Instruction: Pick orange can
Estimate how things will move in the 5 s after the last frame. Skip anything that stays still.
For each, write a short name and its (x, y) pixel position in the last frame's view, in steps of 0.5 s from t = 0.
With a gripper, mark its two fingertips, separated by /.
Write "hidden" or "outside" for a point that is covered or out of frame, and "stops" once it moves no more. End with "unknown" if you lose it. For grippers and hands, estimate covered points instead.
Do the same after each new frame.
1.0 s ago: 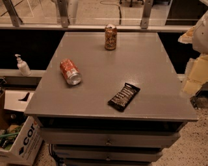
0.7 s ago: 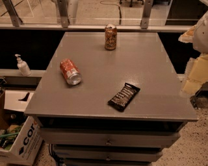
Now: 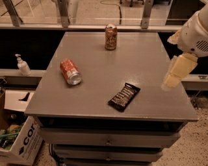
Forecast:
robot gripper: (165, 88)/(168, 41) (151, 79)/(158, 40) (137, 71)/(149, 38) (132, 69)/(143, 38) (129, 69)/(142, 39) (122, 66)/(137, 38) (116, 61)/(133, 37) (111, 57)/(128, 36) (106, 53)/(124, 34) (103, 50)/(120, 32) (99, 47)/(115, 31)

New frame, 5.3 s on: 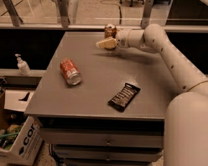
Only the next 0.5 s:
robot gripper: (97, 45)/(112, 30) (99, 42)/(108, 32)

